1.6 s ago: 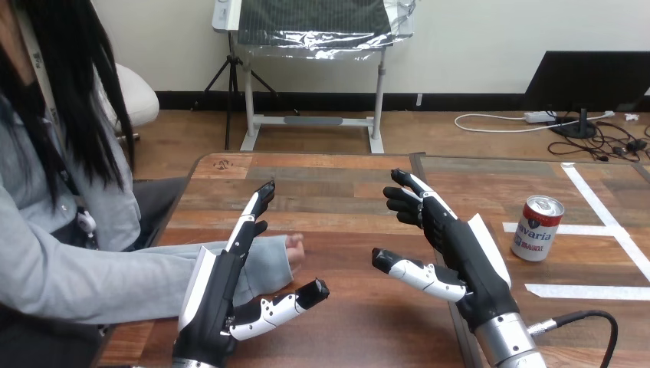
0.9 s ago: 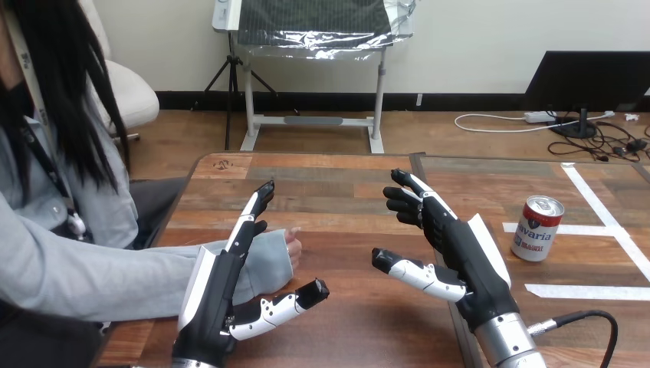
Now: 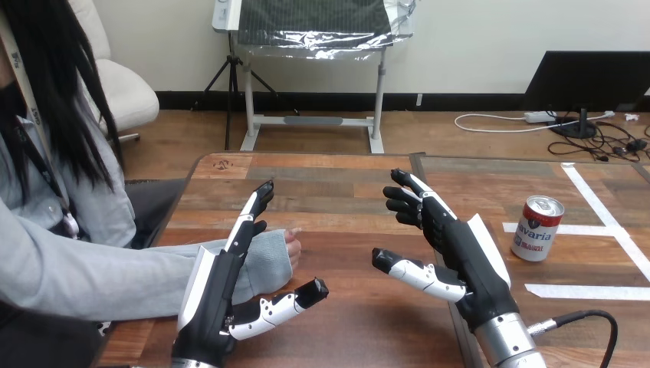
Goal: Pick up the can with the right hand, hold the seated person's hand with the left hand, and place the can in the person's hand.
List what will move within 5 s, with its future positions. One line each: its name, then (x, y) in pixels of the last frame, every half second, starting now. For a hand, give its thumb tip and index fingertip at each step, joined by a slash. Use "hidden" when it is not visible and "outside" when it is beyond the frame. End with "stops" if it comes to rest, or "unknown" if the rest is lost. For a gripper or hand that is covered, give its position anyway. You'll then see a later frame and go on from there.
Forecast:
right robot hand: (376, 256)/(394, 173) (377, 254)/(396, 171) (378, 252)/(398, 169) (391, 241)/(413, 160) (407, 228)/(431, 149) (432, 207)/(460, 132) (454, 183)/(490, 107) (475, 165)/(518, 90) (504, 149)/(557, 78) (526, 139)/(586, 73) (540, 133)/(606, 72)

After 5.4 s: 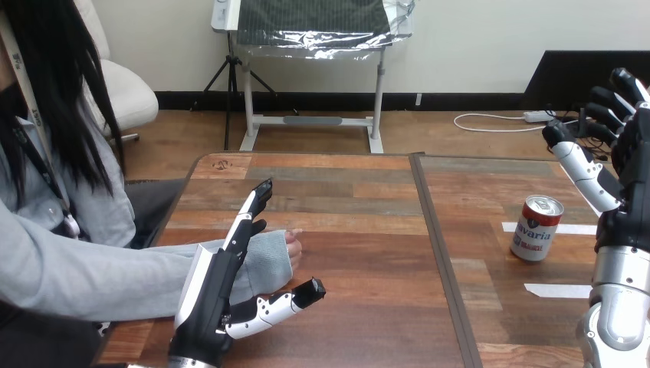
right robot hand: (548, 129)/(617, 72) (542, 140)/(616, 87) (536, 154)/(609, 107) (531, 165)/(604, 123) (526, 175)/(598, 139) (522, 184)/(594, 151) (519, 189)/(591, 162) (512, 197)/(583, 174) (505, 206)/(573, 187) (501, 216)/(569, 197) (498, 222)/(565, 206)

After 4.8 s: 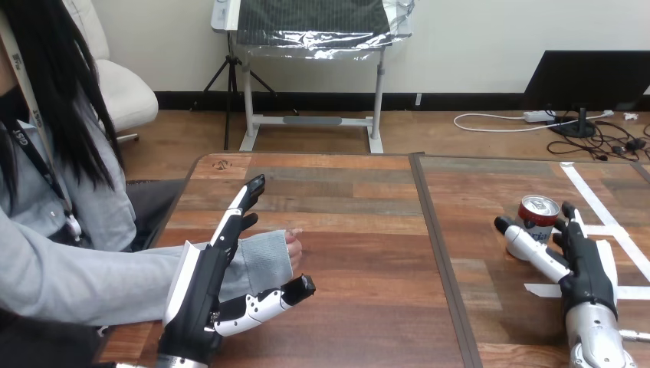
red and white drink can: (533, 228) (532, 228) (530, 228) (528, 228) (521, 229) (517, 229) (514, 229) (507, 230) (501, 230) (496, 230) (494, 229)
right robot hand: (499, 222)/(566, 205) (498, 223)/(565, 206) (494, 223)/(560, 205) (491, 223)/(556, 204) (492, 221)/(556, 201) (494, 219)/(558, 200) (493, 217)/(557, 197) (490, 213)/(554, 193) (488, 210)/(552, 189) (485, 207)/(549, 186) (483, 207)/(547, 186)

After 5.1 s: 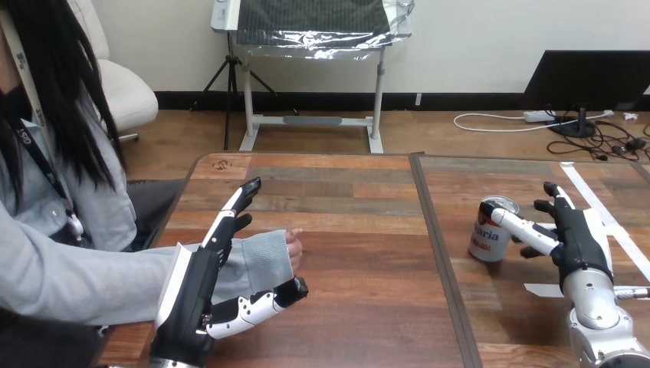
right robot hand: (483, 206)/(547, 185) (480, 205)/(544, 183) (477, 204)/(542, 180) (476, 203)/(542, 179) (476, 204)/(544, 178) (474, 204)/(544, 176) (473, 201)/(542, 173) (472, 198)/(540, 169) (469, 196)/(537, 166) stops

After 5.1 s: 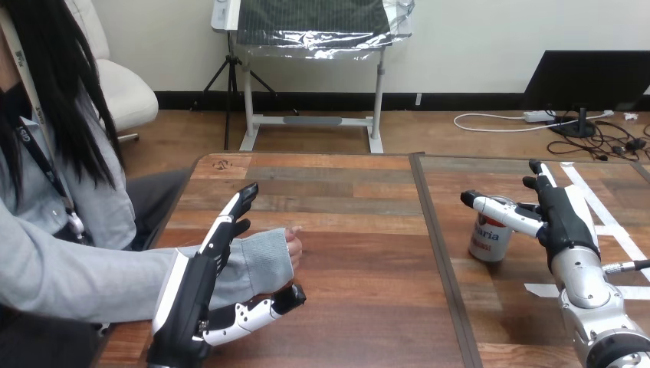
red and white drink can: (494, 229) (494, 229) (494, 229) (485, 232) (474, 240) (475, 243) (477, 245) (477, 248) (477, 249) stops
right robot hand: (464, 197)/(533, 164) (465, 197)/(533, 165) (463, 196)/(528, 166) (461, 200)/(523, 171) (456, 207)/(516, 177) (448, 214)/(507, 180) (440, 220)/(499, 182) (436, 222)/(494, 184) (437, 217)/(495, 184) stops

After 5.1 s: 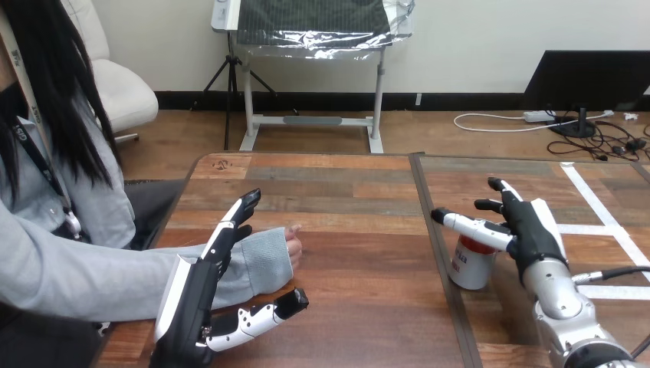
red and white drink can: (474, 254) (474, 254) (475, 255) (477, 256) (478, 256) (479, 255) (476, 258) (478, 260) (486, 260) (494, 260) (499, 260)
right robot hand: (435, 215)/(491, 182) (430, 219)/(486, 184) (430, 220)/(487, 183) (432, 218)/(490, 184) (436, 219)/(493, 187) (438, 224)/(496, 192) (438, 231)/(496, 198) (440, 232)/(500, 199) (444, 229)/(503, 199) (447, 228)/(504, 199) (449, 228)/(506, 198)

